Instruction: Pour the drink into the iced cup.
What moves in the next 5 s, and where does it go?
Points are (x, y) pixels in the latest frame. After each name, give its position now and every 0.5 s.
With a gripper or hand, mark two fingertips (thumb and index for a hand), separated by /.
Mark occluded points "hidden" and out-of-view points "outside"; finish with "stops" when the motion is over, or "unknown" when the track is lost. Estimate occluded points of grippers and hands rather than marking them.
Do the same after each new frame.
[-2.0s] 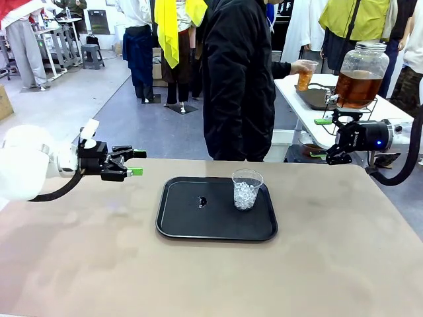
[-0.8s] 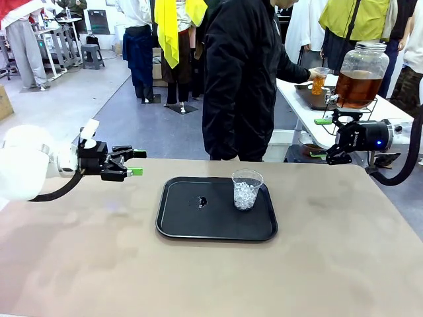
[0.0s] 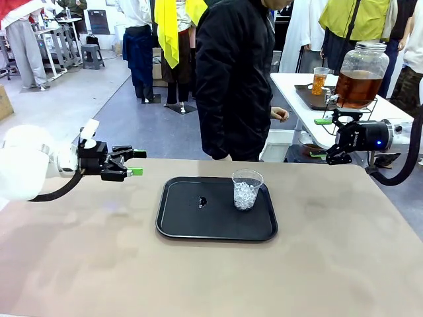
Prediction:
hand on the left: (232, 165)/(227, 174) (215, 164)/(211, 172) (203, 159)/(198, 165) (220, 142)/(220, 153) (242, 149)/(248, 169) (240, 152)/(246, 173) (237, 152)/(244, 172) (235, 153)/(242, 172) stops
hand on the right: (284, 119)/(288, 117) (274, 140)/(278, 139) (262, 152)/(264, 153) (266, 156)/(269, 158) (266, 154)/(270, 156) (266, 156)/(270, 158) (266, 156)/(270, 158) (265, 158)/(269, 161) (263, 159)/(267, 162) (260, 160)/(264, 164) (256, 160)/(260, 164)
robot's right gripper: (311, 153)/(315, 123) (311, 153)/(315, 123) (311, 153)/(315, 123) (311, 153)/(315, 123) (311, 153)/(315, 123) (311, 153)/(315, 123) (312, 149)/(317, 121) (310, 139)/(318, 123) (310, 139)/(318, 125) (305, 138)/(313, 135) (296, 147)/(302, 158)

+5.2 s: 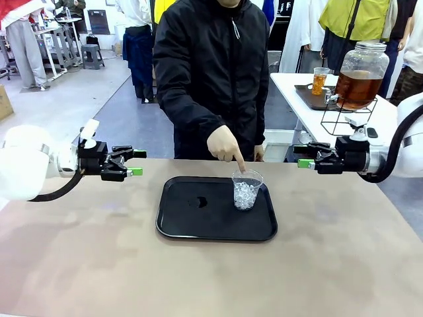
hand on the left: (234, 157)/(244, 173) (234, 157)/(244, 174) (235, 159)/(245, 175) (235, 161)/(245, 177) (235, 159)/(245, 173) (225, 147)/(231, 155) (199, 144)/(196, 149) (181, 161)/(177, 168) outside outside outside
robot's right gripper: (294, 150)/(299, 162) (295, 150)/(300, 162) (285, 158)/(289, 174) (272, 167)/(276, 183) (264, 172)/(267, 187) (261, 174)/(265, 190) (258, 178)/(262, 194) (254, 181)/(259, 197) (249, 183)/(255, 200) (243, 185)/(247, 202) (239, 180)/(240, 195)

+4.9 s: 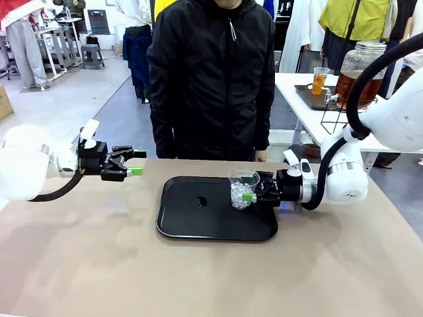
clear plastic cup with ice: (243, 189) (241, 189) (240, 188) (243, 170) (246, 151) (247, 140) (247, 131) (247, 127) stops
hand on the left: outside outside outside outside outside outside (200, 160)/(195, 166) (228, 126)/(223, 135) (251, 102)/(236, 117) (256, 106)/(242, 119) (259, 110)/(249, 120)
hand on the right: (256, 161)/(261, 166) (256, 161)/(261, 166) (256, 160)/(261, 164) outside outside outside (264, 159)/(269, 162) (263, 159)/(267, 162) (264, 158)/(268, 162) (265, 158)/(270, 161) (268, 157)/(273, 160)
robot's right gripper: (240, 180)/(242, 196) (235, 181)/(237, 196) (233, 183)/(234, 196) (232, 183)/(233, 193) (238, 150)/(240, 159) (239, 122)/(242, 130) stops

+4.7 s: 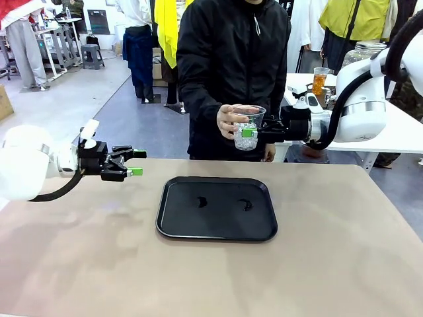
clear plastic cup with ice: (248, 127) (248, 127) (248, 127) (248, 127) (249, 127) (246, 125) (241, 122) (239, 121) (236, 121) (253, 120) (286, 113)
hand on the left: (258, 110)/(249, 120) (259, 110)/(249, 120) (259, 110)/(249, 120) (259, 110)/(249, 120) (259, 109)/(250, 119) (257, 108)/(247, 118) (252, 106)/(242, 116) (250, 104)/(240, 115) (248, 105)/(238, 117) (264, 104)/(261, 115) (299, 100)/(299, 109)
hand on the right: (266, 158)/(270, 161) (270, 157)/(274, 159) (269, 158)/(274, 161) (268, 157)/(272, 160) (268, 157)/(272, 160) (268, 157)/(272, 160) (268, 157)/(272, 160) (268, 156)/(272, 159) (264, 155)/(268, 158) (270, 143)/(274, 146) (284, 118)/(291, 117)
robot's right gripper: (239, 125)/(242, 132) (239, 124)/(242, 132) (239, 124)/(242, 132) (239, 124)/(242, 132) (239, 124)/(242, 132) (247, 124)/(252, 134) (269, 130)/(275, 140) (291, 147)/(299, 160) stops

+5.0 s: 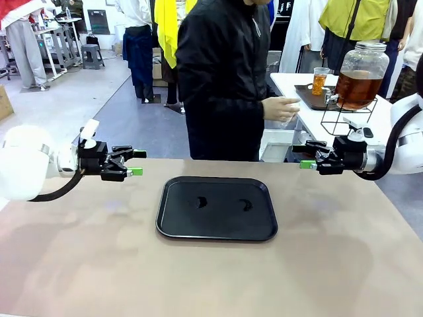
clear plastic cup with ice: (286, 113) (309, 108) (319, 116) (320, 117) (320, 117) (320, 117) (320, 117) (320, 117) (320, 117) (320, 118) (317, 116)
hand on the left: (299, 100)/(299, 109) (325, 92)/(325, 101) (331, 90)/(335, 89) (332, 89)/(336, 87) (336, 90)/(340, 89) (336, 90)/(340, 89) (336, 90)/(340, 89) (336, 90)/(340, 89) (336, 90)/(340, 90) (333, 90)/(337, 90) (327, 90)/(332, 93)
hand on the right: (284, 118)/(291, 117) (305, 110)/(313, 107) (315, 117)/(324, 110) (317, 118)/(325, 111) (317, 118)/(325, 111) (317, 118)/(325, 111) (317, 118)/(325, 111) (316, 118)/(325, 112) (316, 118)/(325, 112) (315, 119)/(324, 112) (312, 118)/(320, 111)

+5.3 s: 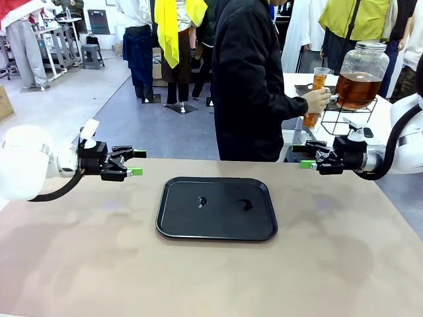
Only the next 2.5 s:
clear plastic cup with ice: (313, 113) (316, 105) (319, 98) (325, 95) (328, 95) (329, 94)
hand on the left: (325, 91)/(330, 96) (301, 122)/(302, 127) (277, 153)/(275, 159) (265, 162)/(261, 169) (258, 165)/(254, 173) (253, 166)/(249, 174)
hand on the right: (306, 115)/(315, 110) (315, 104)/(322, 99) (324, 93)/(330, 89) (321, 93)/(325, 90) (302, 98)/(304, 98) (293, 115)/(295, 115)

